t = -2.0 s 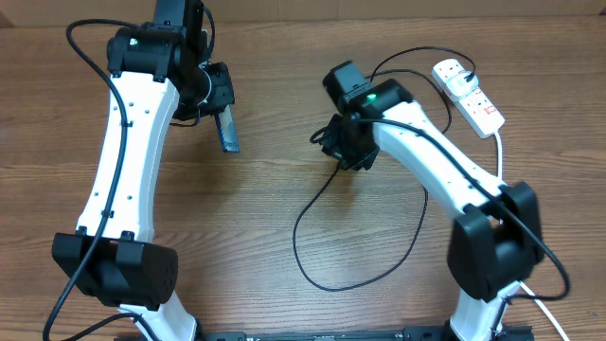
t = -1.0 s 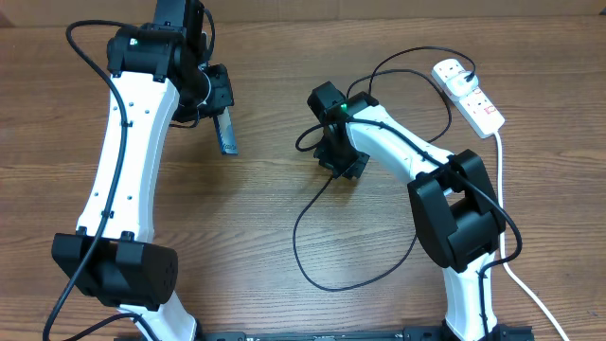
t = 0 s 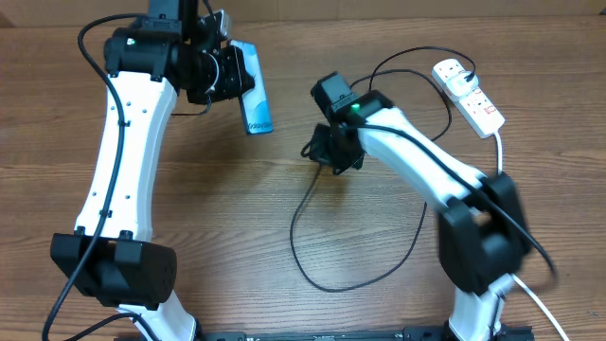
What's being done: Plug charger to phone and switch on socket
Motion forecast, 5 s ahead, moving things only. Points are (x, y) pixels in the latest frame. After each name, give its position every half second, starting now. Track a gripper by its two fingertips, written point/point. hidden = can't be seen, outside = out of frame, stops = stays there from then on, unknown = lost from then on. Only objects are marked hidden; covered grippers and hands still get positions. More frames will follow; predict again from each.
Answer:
blue-screen smartphone: (251, 87) (274, 66) (279, 65) stops
black charging cable: (378, 163) (367, 156) stops
robot's left gripper: (248, 84)/(248, 83) (272, 61)/(272, 61) (278, 60)/(278, 60) stops
robot's right gripper: (325, 161)/(325, 161) (286, 154)/(286, 154) (282, 153)/(282, 153) (288, 151)/(288, 151) stops

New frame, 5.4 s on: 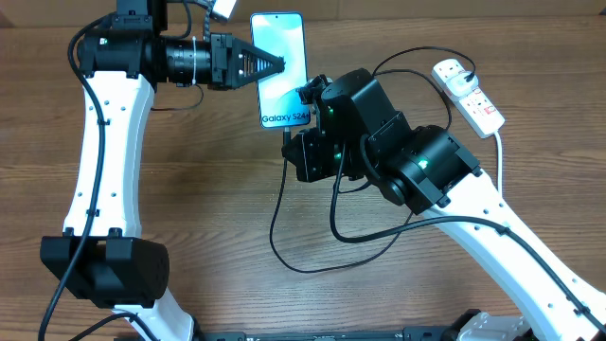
blue-screen smartphone: (280, 69) (279, 74) (275, 76) (268, 81) (262, 111) (282, 124) (286, 128) (283, 131) (280, 135) (277, 138) (273, 141)
black charging cable: (367, 154) (368, 155) (366, 154) (364, 156) (362, 166) (365, 169) stops
robot's left gripper: (280, 65)/(280, 65) (279, 68)/(279, 68) (274, 71)/(274, 71) (268, 76)/(268, 76) (263, 108)/(263, 108) (290, 127)/(290, 127) (287, 125)/(287, 125) (284, 129)/(284, 129) (280, 130)/(281, 130) (278, 135)/(281, 134) (269, 137)/(277, 136)
robot's right gripper: (289, 150)/(289, 150) (288, 151)/(288, 151) (276, 145)/(285, 143) (278, 145)/(312, 139) (339, 127)/(387, 137) (377, 116)/(423, 135) (373, 120)/(418, 139) stops

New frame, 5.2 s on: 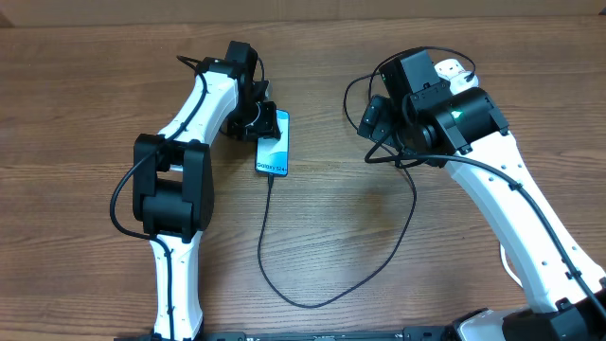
robot's left gripper: (262, 139)/(276, 137) (255, 141)/(274, 139) (246, 142)/(274, 139) (214, 98)/(258, 86) stops
robot's right gripper: (371, 123)/(417, 143) (371, 124)/(416, 143) (371, 124)/(416, 143) (362, 125)/(409, 142) (470, 53)/(515, 82) (504, 59)/(544, 86) (493, 76)/(529, 101) (488, 82)/(524, 105) (494, 83)/(529, 108) (486, 90)/(519, 114) (485, 89)/(518, 113)

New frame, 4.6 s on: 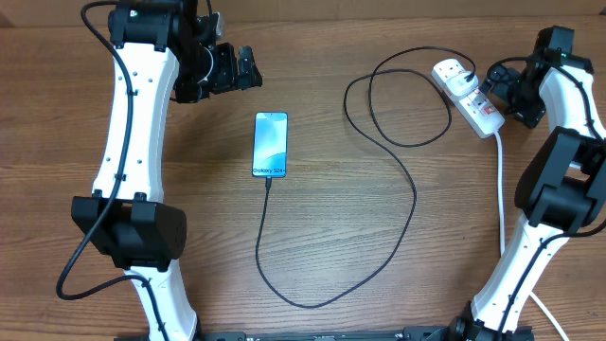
robot's right gripper: (486, 90)/(519, 114) (484, 88)/(517, 112) (482, 89)/(515, 113) (482, 91)/(515, 115) (482, 91)/(514, 115) (481, 92)/(514, 114) (476, 95)/(509, 115) (492, 92)/(527, 116) (517, 99)/(564, 131) (495, 153)/(549, 181) (492, 196)/(543, 230)

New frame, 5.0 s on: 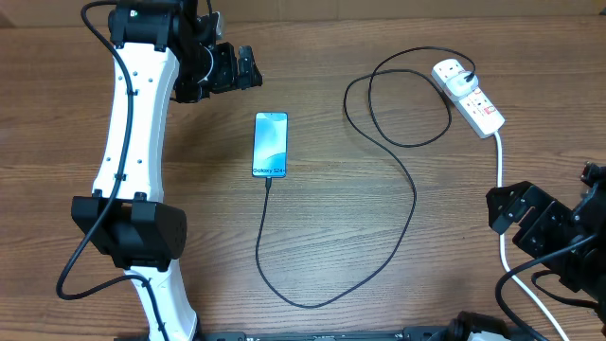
robot's right gripper: (492, 196)/(543, 230) (488, 196)/(539, 229) (485, 196)/(535, 228) (483, 197)/(534, 227) (485, 217)/(538, 243) (486, 239)/(541, 261) (467, 244)/(520, 251) (446, 222)/(495, 220) (435, 209)/(483, 203) (430, 197)/(476, 187) (425, 193)/(471, 182)

